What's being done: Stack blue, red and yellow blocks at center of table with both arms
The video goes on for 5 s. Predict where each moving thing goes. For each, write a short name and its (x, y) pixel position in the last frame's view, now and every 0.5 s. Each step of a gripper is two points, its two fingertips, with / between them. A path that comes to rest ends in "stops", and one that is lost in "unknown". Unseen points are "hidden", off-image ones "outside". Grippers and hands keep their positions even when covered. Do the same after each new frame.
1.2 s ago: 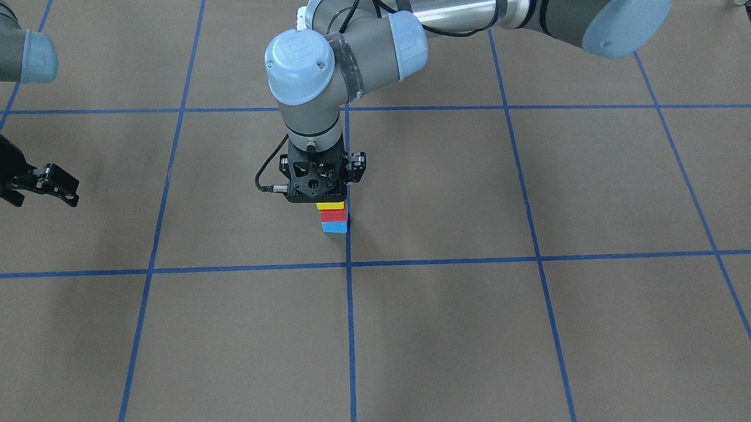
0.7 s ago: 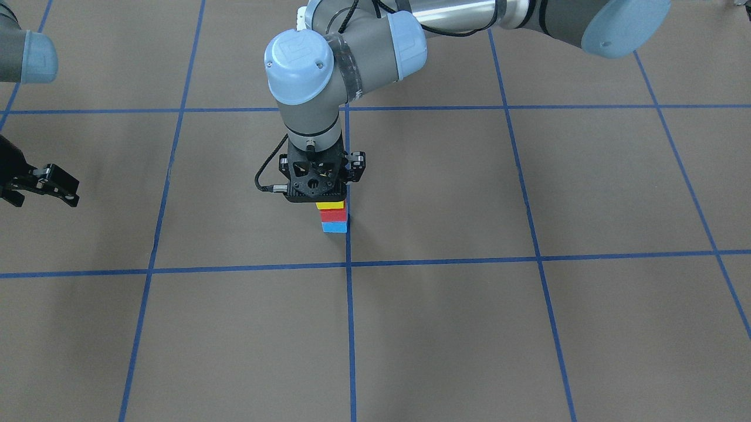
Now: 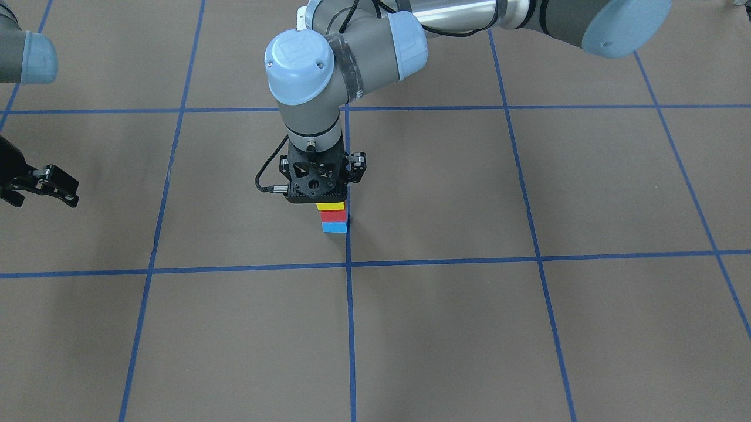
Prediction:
robot's left gripper: (343, 191)/(317, 191) (352, 188)/(307, 189) (361, 174)/(310, 174) (521, 161)/(469, 155) (709, 172)/(658, 162) outside/(743, 149) outside stops
robot's right gripper: (74, 203)/(24, 203) (74, 203)/(23, 203) (74, 203)/(23, 203) (31, 201)/outside outside outside outside outside outside outside outside

